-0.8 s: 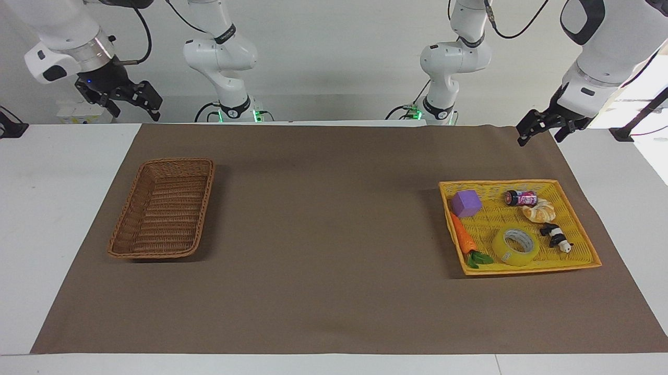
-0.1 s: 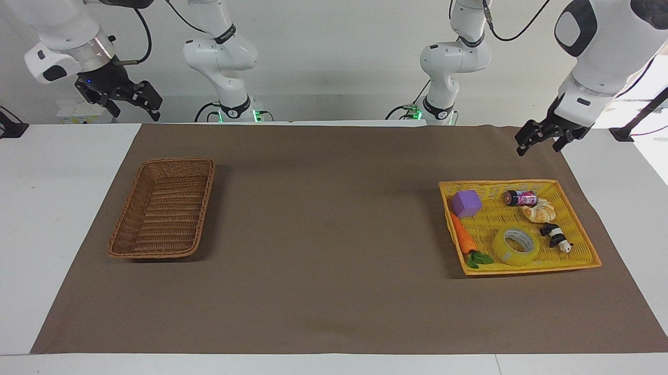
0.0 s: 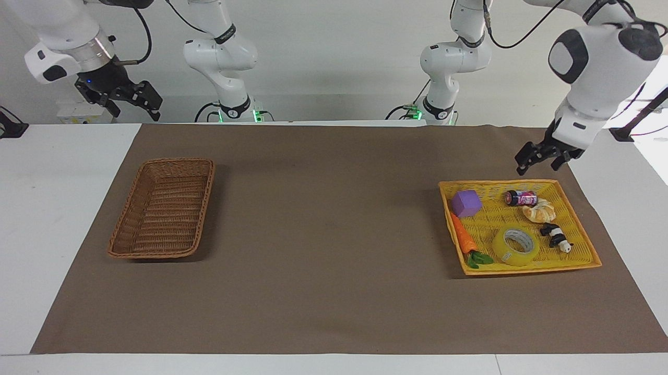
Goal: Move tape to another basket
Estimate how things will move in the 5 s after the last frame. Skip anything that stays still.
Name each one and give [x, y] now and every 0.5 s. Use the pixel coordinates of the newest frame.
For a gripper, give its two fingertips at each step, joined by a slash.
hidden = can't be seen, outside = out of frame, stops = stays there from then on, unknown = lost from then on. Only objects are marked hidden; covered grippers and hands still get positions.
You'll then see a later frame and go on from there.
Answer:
yellow tape roll: [516, 246] [516, 246] [516, 246] [515, 246] [514, 245] [457, 229] [388, 215] [373, 213] [372, 212] [367, 208] [368, 208]
robot's left gripper: [521, 175]/[553, 170] [512, 227]/[537, 222] [517, 238]/[541, 232] [512, 247]/[531, 243] [523, 246]/[529, 245] [476, 234]/[482, 233] [383, 218]/[390, 218] [385, 220]/[391, 219] [381, 217]/[387, 217] [376, 214]/[383, 214] [376, 214]/[383, 214]
robot's right gripper: [119, 114]/[156, 118] [119, 114]/[156, 118] [119, 114]/[156, 118] [119, 114]/[156, 118] [119, 114]/[156, 118] [119, 114]/[156, 118] [137, 121]/[172, 117] [236, 175]/[255, 158] [297, 205]/[310, 189] [333, 212]/[347, 197] [343, 209]/[359, 195]

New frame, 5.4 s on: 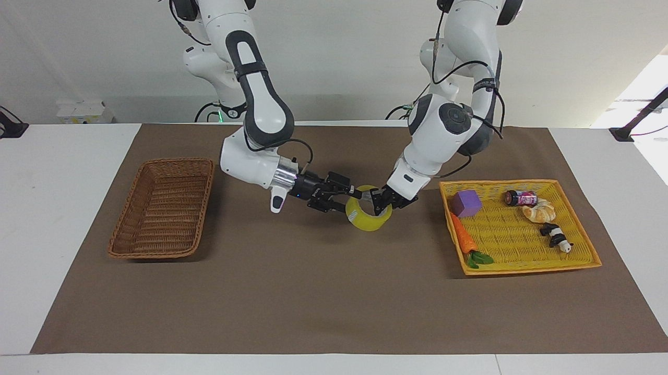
yellow tape roll: [368, 208] [368, 208] [353, 210] [322, 213] [196, 198] [172, 190] [178, 197] [178, 200] [173, 200] [161, 203] [156, 208]
robot's left gripper: [377, 214]/[384, 214] [377, 213]/[384, 213] [377, 197]/[399, 197] [474, 185]/[505, 180] [531, 166]/[563, 159] [543, 169]/[575, 162] [541, 140]/[576, 135] [526, 142]/[561, 137] stops
robot's right gripper: [346, 209]/[360, 196] [352, 206]/[360, 198] [349, 207]/[358, 199] [305, 214]/[312, 206] [178, 196]/[181, 190] [157, 189]/[161, 182] [164, 197]/[170, 190] [164, 199]/[170, 192] [154, 201]/[167, 188] [133, 197]/[156, 181] [109, 178]/[142, 165]

